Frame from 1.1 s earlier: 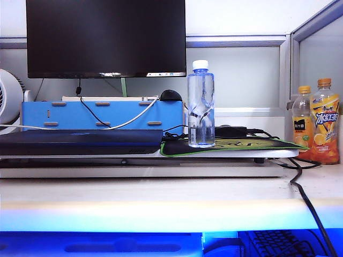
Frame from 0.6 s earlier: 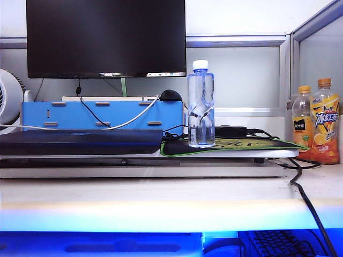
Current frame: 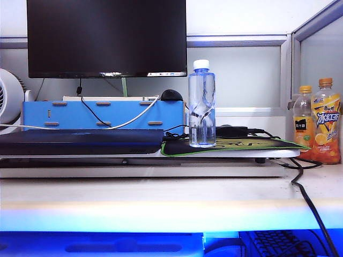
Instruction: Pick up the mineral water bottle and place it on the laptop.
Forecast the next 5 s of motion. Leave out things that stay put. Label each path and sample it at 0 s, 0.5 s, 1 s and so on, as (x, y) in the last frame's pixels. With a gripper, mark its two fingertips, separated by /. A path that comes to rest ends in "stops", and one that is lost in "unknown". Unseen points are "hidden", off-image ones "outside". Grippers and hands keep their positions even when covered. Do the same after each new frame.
clear mineral water bottle with white cap: (201, 106) (201, 106) (201, 106) (201, 106) (201, 106) (201, 106) (202, 106) (192, 77) (142, 58) (105, 91) (112, 92)
robot's right gripper: outside outside (289, 8)/(290, 11) (250, 40)/(284, 47) (203, 82)/(236, 80) (182, 94)/(212, 92) (180, 108)/(209, 104) (185, 94)/(196, 93) (123, 34)/(135, 37) (88, 90)/(102, 92) (96, 91)/(109, 91)

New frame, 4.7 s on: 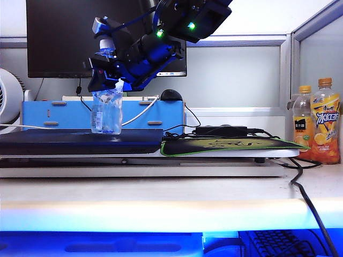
clear mineral water bottle with white cap: (107, 89) (114, 93) stops
robot's right gripper: (90, 89)/(104, 90) (95, 94)/(115, 93) (87, 66)/(119, 68) outside outside outside outside outside outside outside outside

